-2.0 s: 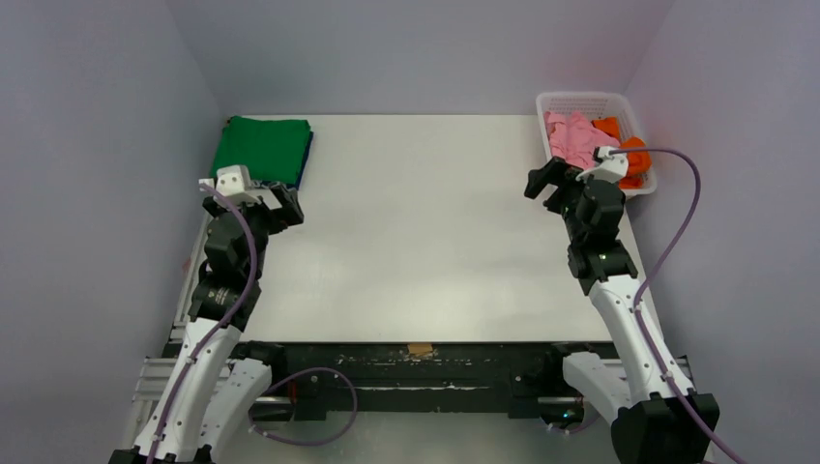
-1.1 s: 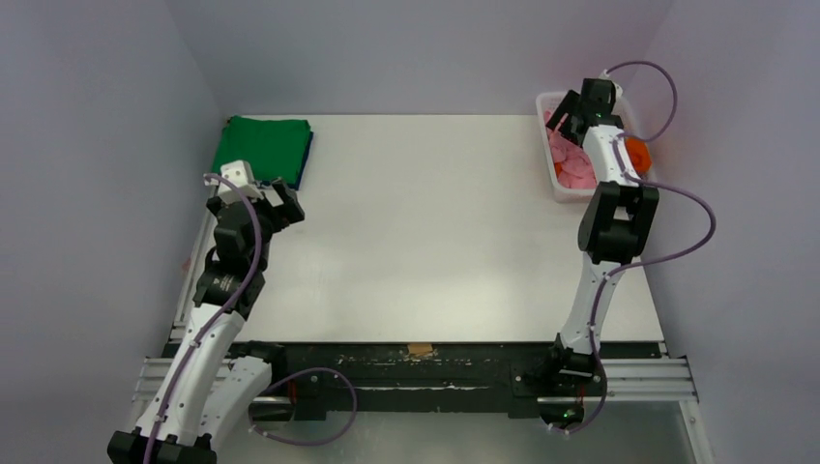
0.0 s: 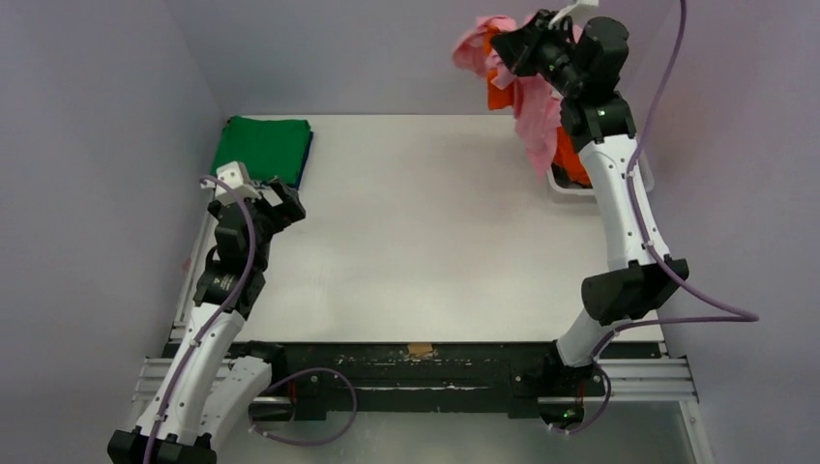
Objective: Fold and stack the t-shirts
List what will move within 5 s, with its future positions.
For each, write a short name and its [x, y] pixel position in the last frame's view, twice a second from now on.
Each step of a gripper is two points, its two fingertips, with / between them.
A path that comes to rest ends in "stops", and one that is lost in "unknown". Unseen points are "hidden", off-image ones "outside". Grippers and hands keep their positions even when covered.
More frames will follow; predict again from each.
orange t-shirt: [545, 118] [399, 207] [382, 244] [382, 244] [382, 244] [397, 239] stops
pink t-shirt: [525, 82] [432, 155] [432, 220] [432, 220] [431, 220] [445, 181] [558, 116] [586, 107] [589, 124] [584, 151] [584, 151]
robot's left gripper: [256, 206]/[292, 190] [263, 210]/[299, 196] [268, 215]/[303, 201] [310, 225]/[340, 212] [342, 239]/[370, 227] [350, 243]/[377, 231] [350, 242]/[377, 230] [347, 242]/[375, 230] [346, 242]/[374, 230] [341, 233]/[369, 220] [311, 263]/[340, 242]
robot's right gripper: [496, 40]/[496, 40] [453, 67]/[458, 65] [448, 128]/[472, 125] [406, 215]/[429, 201] [426, 230]/[428, 228] [450, 131]/[450, 131] outside outside outside [594, 95]/[622, 114] [427, 204]/[449, 198]

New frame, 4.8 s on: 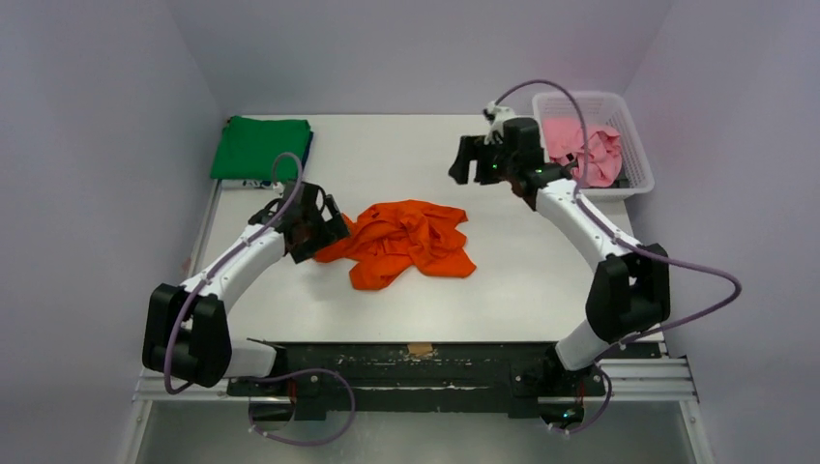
orange t-shirt: [397, 241] [397, 241] [395, 223] [393, 206] [389, 198] [412, 232] [433, 251] [433, 251] [431, 225] [438, 205] [438, 205]
robot's left gripper: [316, 253]/[347, 236] [322, 268]/[342, 252] [346, 228]/[346, 228] [306, 133]/[306, 133] [257, 113]/[257, 113] [337, 111]/[338, 110] [332, 159]/[363, 146] [374, 192]/[400, 180] [364, 232]/[392, 217] [425, 243]/[453, 230] [348, 224]/[379, 208]
robot's right gripper: [453, 170]/[478, 168] [416, 229]/[427, 225] [439, 202]/[439, 202] [493, 136]/[493, 136] [543, 114]/[543, 114] [487, 118]/[488, 118] [464, 170]/[494, 166] [455, 231]/[482, 228] [451, 189]/[476, 189] [424, 146]/[449, 144] [458, 152]/[491, 150]

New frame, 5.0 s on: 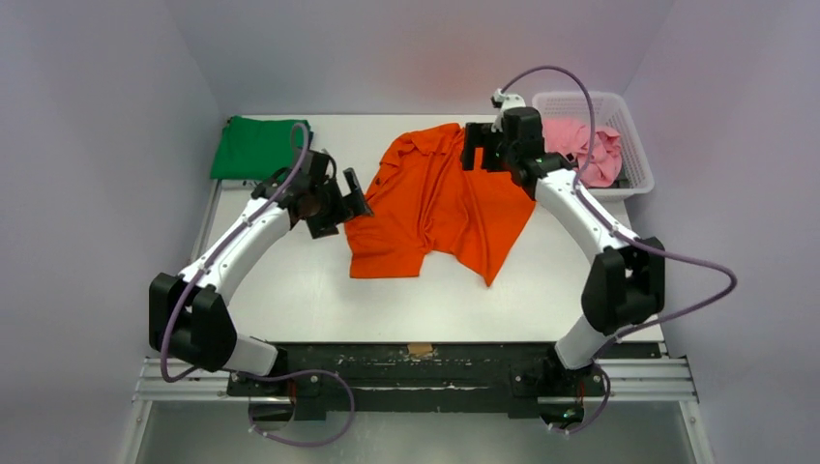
orange t-shirt: [438, 205] [438, 205] [438, 205] [436, 211] [434, 219] [433, 225] [433, 227] [427, 211] [417, 207] [400, 268] [404, 277]
robot's left gripper: [342, 231]/[373, 215] [345, 271]/[366, 262] [365, 270]/[365, 270] [333, 284]/[333, 284] [323, 293]/[323, 293] [315, 296]/[315, 296] [314, 296]/[314, 296] [317, 248]/[317, 248] [235, 144]/[235, 144] [135, 167]/[135, 167] [276, 127]/[276, 127]
robot's right gripper: [461, 158]/[494, 156] [478, 215]/[510, 216] [488, 228]/[522, 230] [490, 282]/[520, 284] [496, 288]/[520, 292] [514, 285]/[536, 294] [518, 290]/[526, 294] [529, 246]/[529, 246] [607, 153]/[607, 153] [663, 182]/[663, 182] [563, 185]/[563, 185]

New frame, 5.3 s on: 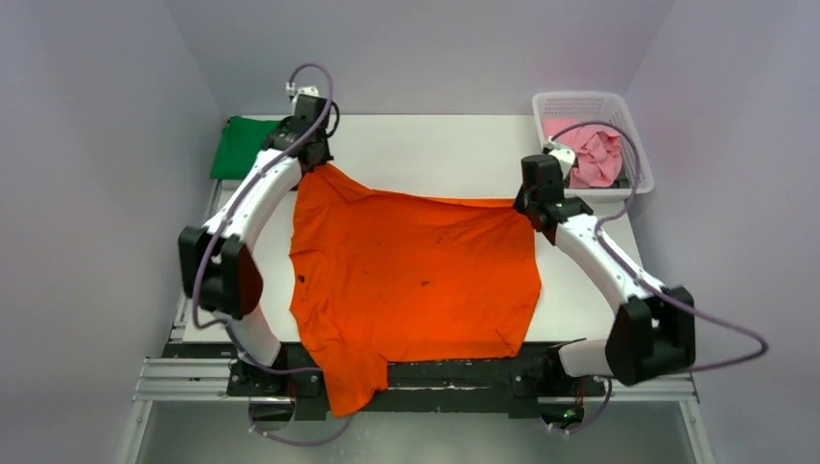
orange t-shirt: [407, 281] [409, 266] [410, 251] [410, 251] [410, 251] [410, 248] [410, 245] stops
robot's left gripper: [313, 156]/[313, 156] [328, 138]/[337, 136] [331, 159]/[359, 144] [355, 184]/[380, 165] [355, 183]/[378, 163] [361, 172]/[383, 151] [363, 177]/[385, 156] [369, 169]/[390, 147] [381, 138]/[399, 117] [374, 118]/[395, 100] [351, 191]/[379, 174]
robot's right gripper: [526, 199]/[526, 199] [513, 167]/[520, 170] [493, 163]/[521, 173] [477, 200]/[502, 207] [477, 204]/[502, 211] [478, 204]/[503, 210] [478, 204]/[504, 210] [480, 205]/[506, 210] [481, 205]/[506, 211] [485, 207]/[511, 212] [484, 221]/[513, 225]

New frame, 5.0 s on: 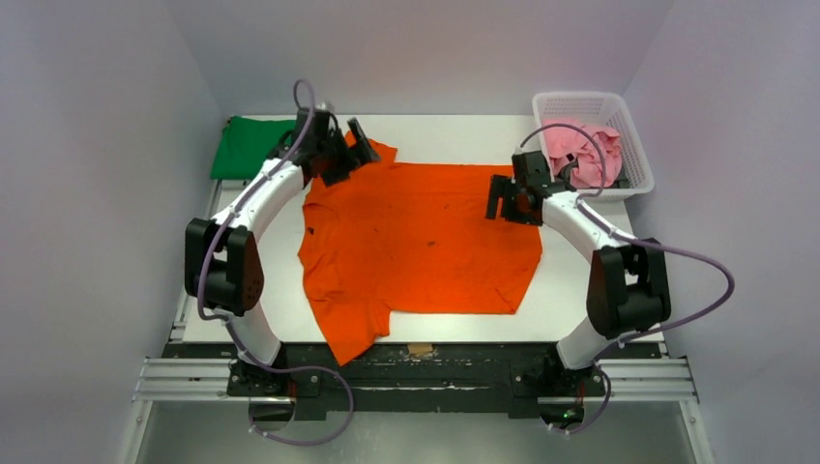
orange t-shirt: [410, 241] [410, 241] [410, 241] [408, 241] [407, 241] [407, 241] [414, 229] [420, 218] stops
robot's left gripper: [351, 174]/[378, 158] [346, 239]/[375, 223] [341, 242]/[370, 226] [335, 242]/[363, 225] [331, 233]/[360, 217] [336, 211]/[367, 199] [360, 195]/[387, 179] [377, 167]/[393, 144] [341, 171]/[367, 151] [318, 305]/[352, 289] [334, 317]/[348, 310]
robot's right gripper: [488, 215]/[516, 220] [469, 288]/[497, 288] [486, 289]/[513, 294] [525, 300]/[548, 311] [514, 257]/[540, 271] [478, 210]/[503, 219] [477, 188]/[501, 198] [483, 175]/[506, 186] [500, 188]/[529, 200] [516, 235]/[547, 252] [516, 240]/[548, 256]

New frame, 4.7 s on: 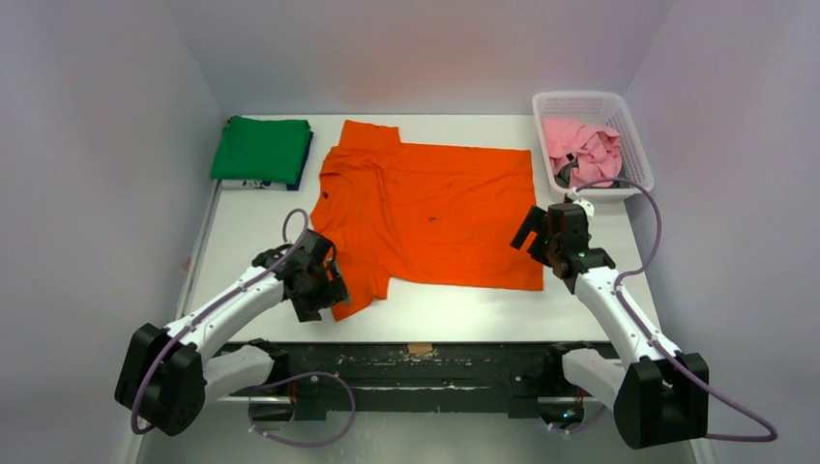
orange t-shirt: [420, 218] [420, 218] [417, 220] [416, 220] [416, 219] [418, 211] [421, 200] [421, 192] [421, 191] [420, 191] [424, 199]
robot's left gripper: [324, 317]/[348, 304] [345, 314]/[349, 312] [338, 322]/[338, 322] [334, 323]/[334, 323] [336, 315]/[336, 315] [356, 267]/[356, 267] [354, 200]/[354, 200] [350, 178]/[350, 178] [334, 177]/[362, 161] [333, 220]/[361, 202] [332, 241]/[359, 221]
robot's right gripper: [516, 238]/[547, 254] [520, 239]/[551, 256] [523, 256]/[551, 274] [525, 281]/[540, 293] [529, 285]/[529, 285] [528, 260]/[528, 260] [524, 230]/[524, 230] [527, 213]/[527, 213] [521, 202]/[543, 215] [477, 206]/[504, 215] [479, 227]/[506, 236]

